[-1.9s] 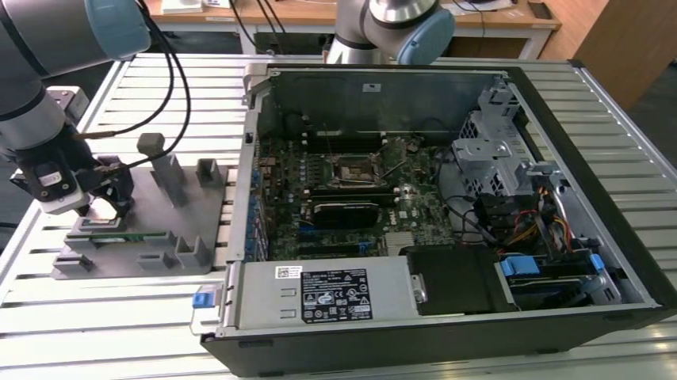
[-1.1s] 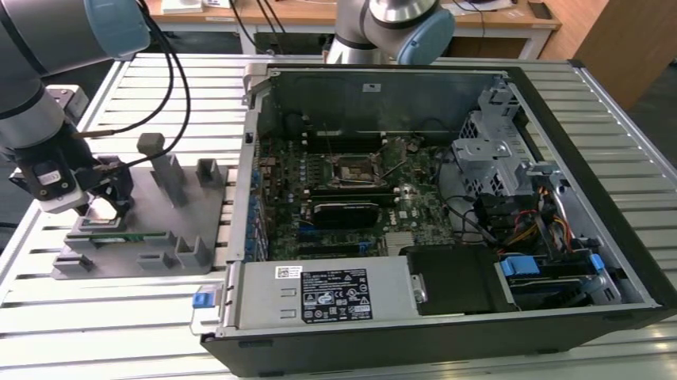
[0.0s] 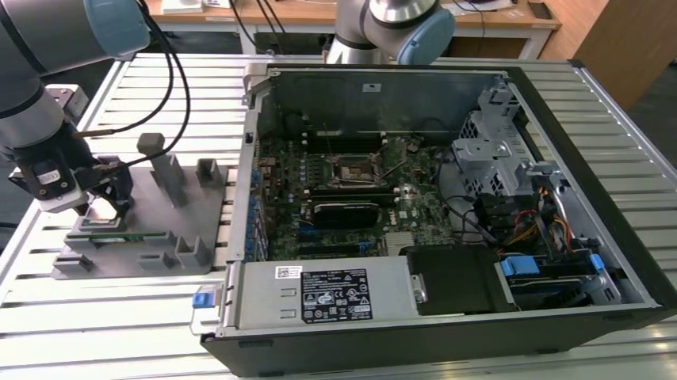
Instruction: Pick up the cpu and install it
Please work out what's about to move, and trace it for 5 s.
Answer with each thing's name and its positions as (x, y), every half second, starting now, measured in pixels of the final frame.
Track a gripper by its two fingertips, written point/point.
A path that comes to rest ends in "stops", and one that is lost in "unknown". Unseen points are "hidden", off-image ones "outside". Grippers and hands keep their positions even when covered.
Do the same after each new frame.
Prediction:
square silver CPU: (104, 210) (104, 210) (101, 208) (97, 204) (92, 198) (88, 195) (85, 191) (81, 187) (79, 186) (77, 182) (75, 179)
gripper: (125, 214)/(89, 214) (124, 214)/(90, 214) (122, 214)/(92, 214) (118, 209)/(88, 210) (114, 203)/(83, 204) (109, 197)/(77, 197) (105, 192)/(73, 193) (104, 191)/(72, 191) (104, 191)/(72, 191) (102, 188)/(69, 188) (100, 185)/(67, 185)

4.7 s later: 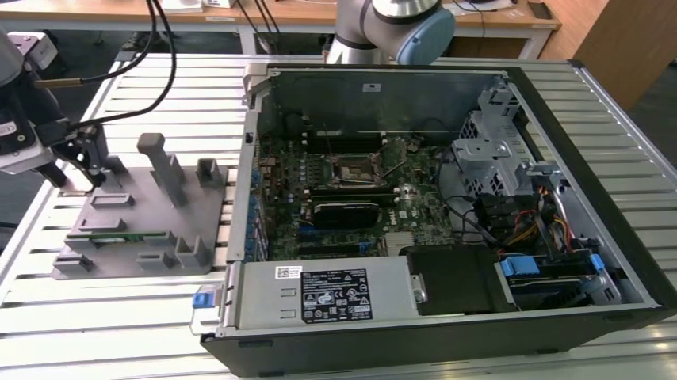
square silver CPU: (76, 180) (74, 179) (72, 176) (69, 173) (67, 170) (63, 166) (59, 160) (55, 155) (51, 150) (47, 143) (43, 136)
gripper: (101, 186)/(68, 187) (99, 184)/(66, 184) (97, 182)/(64, 182) (95, 179)/(62, 179) (93, 175)/(59, 176) (90, 171)/(55, 171) (87, 167)/(52, 167) (84, 161)/(48, 161) (80, 156)/(44, 156) (77, 149)/(40, 149) (73, 143)/(36, 143)

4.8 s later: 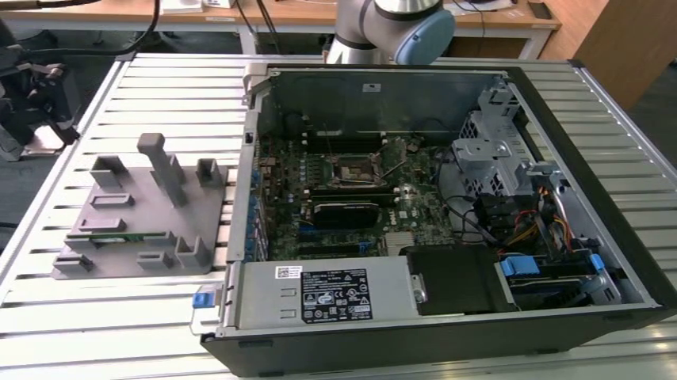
square silver CPU: (44, 139) (40, 132) (35, 125) (30, 117) (31, 112) (35, 110) (39, 107) (43, 104) (56, 103) (70, 102) (83, 102)
gripper: (75, 146)/(38, 146) (71, 139)/(34, 139) (67, 132)/(30, 131) (64, 125)/(25, 124) (60, 117)/(21, 117) (57, 112)/(17, 112) (64, 112)/(24, 111) (76, 111)/(37, 111) (86, 111)/(47, 110) (99, 111)/(60, 110) (113, 110)/(74, 110)

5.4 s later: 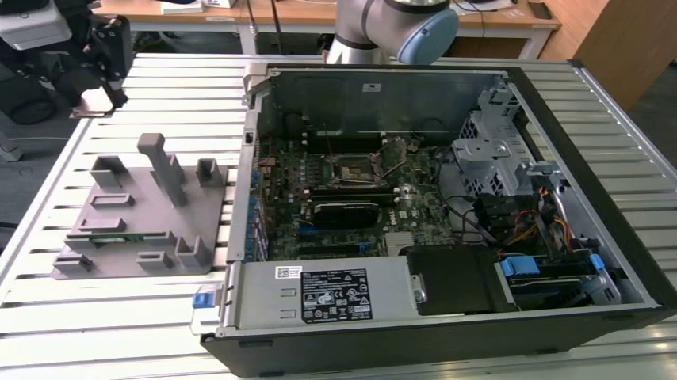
square silver CPU: (93, 101) (107, 101) (121, 101) (135, 101) (148, 101) (162, 100) (177, 100) (193, 99) (209, 99) (226, 99) (244, 98)
gripper: (123, 110)/(85, 109) (136, 110)/(98, 109) (149, 109)/(111, 109) (162, 109)/(124, 108) (175, 109)/(138, 108) (188, 108)/(151, 108) (203, 108)/(166, 108) (216, 108)/(180, 108) (232, 107)/(195, 107) (245, 107)/(209, 107) (262, 107)/(226, 106)

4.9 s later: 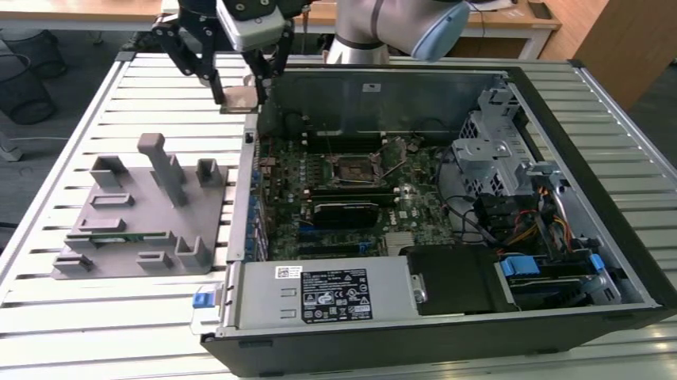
square silver CPU: (240, 98) (257, 98) (274, 98) (291, 98) (309, 98) (323, 97) (336, 96) (347, 94) (354, 92) (366, 91) (373, 90)
gripper: (258, 107)/(223, 106) (276, 107)/(241, 106) (294, 106)/(259, 106) (311, 106)/(277, 106) (328, 106)/(294, 105) (343, 105)/(309, 105) (355, 104)/(321, 104) (363, 102)/(330, 101) (369, 100)/(336, 99) (380, 99)/(347, 98) (391, 98)/(358, 97)

